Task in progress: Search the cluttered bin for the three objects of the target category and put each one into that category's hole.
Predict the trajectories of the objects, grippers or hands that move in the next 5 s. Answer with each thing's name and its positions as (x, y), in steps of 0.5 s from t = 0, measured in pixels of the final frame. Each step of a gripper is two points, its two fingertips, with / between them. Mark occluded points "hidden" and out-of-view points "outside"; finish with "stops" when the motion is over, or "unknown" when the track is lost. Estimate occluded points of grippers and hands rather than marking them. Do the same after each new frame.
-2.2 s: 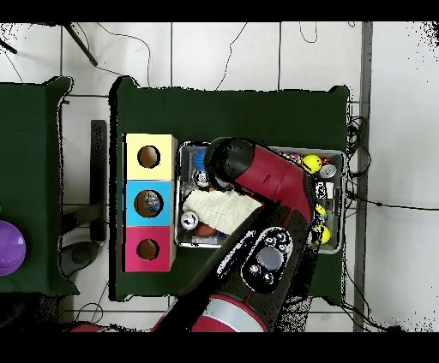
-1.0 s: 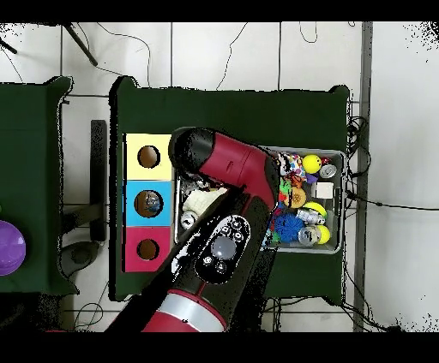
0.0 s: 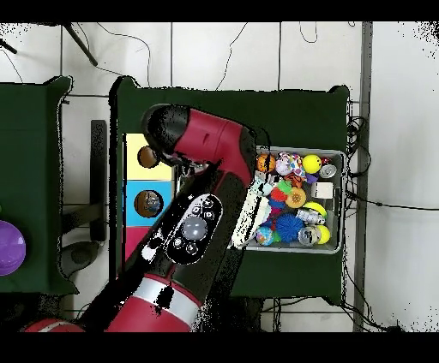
gripper: (211, 163)/(212, 165) (184, 163)/(185, 166) (167, 173)/(168, 176) (161, 180)/(162, 183) (168, 180)/(169, 183) (170, 182)/(171, 185) (170, 181)/(171, 184) (169, 177)/(170, 180) (165, 173)/(166, 176) (162, 174)/(163, 177) (161, 175)/(163, 178)

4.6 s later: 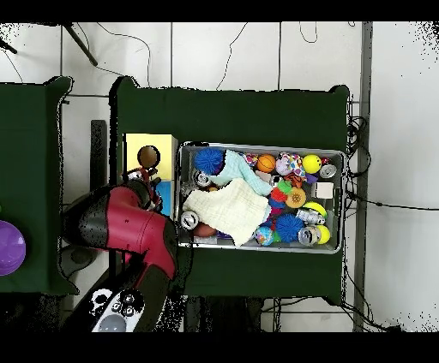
gripper: (162, 175)/(163, 178) (161, 176)/(163, 179) (162, 178)/(163, 180) (157, 179)/(158, 181) (158, 189)/(160, 192) (164, 198)/(165, 200) (164, 198)/(165, 200) (156, 195)/(164, 205) (156, 195)/(164, 206) (155, 198)/(163, 209) (157, 206)/(164, 219)

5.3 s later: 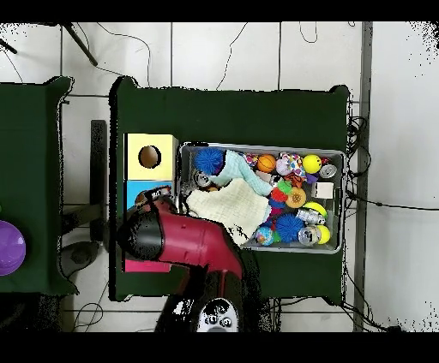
gripper: (174, 192)/(181, 206) (234, 165)/(238, 179) (271, 159)/(273, 172) (279, 161)/(282, 174) (308, 165)/(310, 178) (321, 171)/(323, 184) (301, 167)/(305, 179) (298, 161)/(303, 171) (298, 162)/(305, 171) stops

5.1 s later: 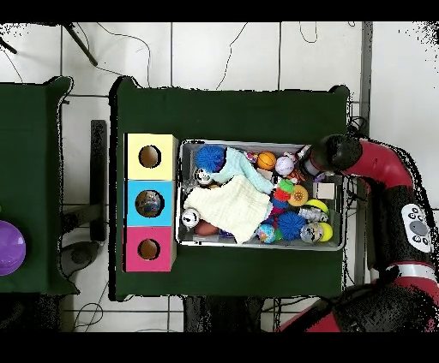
gripper: (299, 161)/(307, 170) (299, 160)/(307, 169) (298, 160)/(307, 169) (299, 163)/(300, 163) (300, 163)/(300, 163) (300, 163)/(301, 164) (301, 164)/(302, 165) (301, 164)/(302, 165) (301, 164)/(302, 165) (302, 165)/(303, 165) (305, 167)/(306, 168)

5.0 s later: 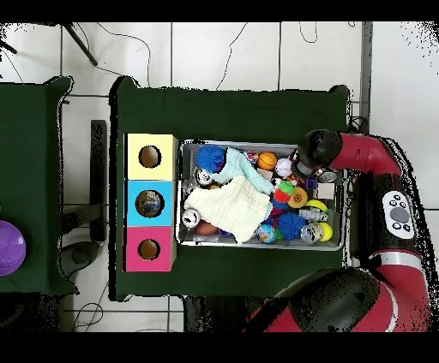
grey plastic bin: (261, 195) (261, 195) (262, 195) (263, 193) (264, 191) (267, 188) stops
gripper: (305, 167)/(306, 167) (308, 169)/(309, 169) (310, 169)/(310, 169) (312, 166)/(312, 167) (314, 163)/(315, 163) (317, 159)/(318, 159) stops

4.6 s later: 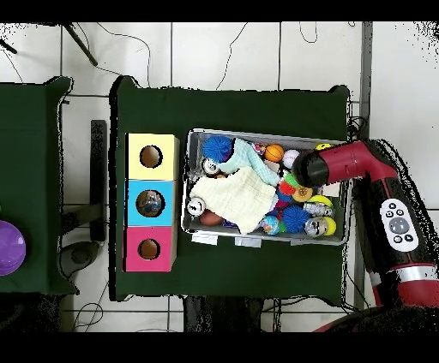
gripper: (318, 157)/(319, 157) (317, 158)/(318, 158) (307, 153)/(308, 153) (302, 150)/(302, 150) (302, 150)/(303, 150) (303, 149)/(303, 149) (301, 152)/(302, 152) (303, 154)/(303, 154) (305, 156)/(306, 156) (306, 157)/(307, 157) (302, 157)/(303, 157)

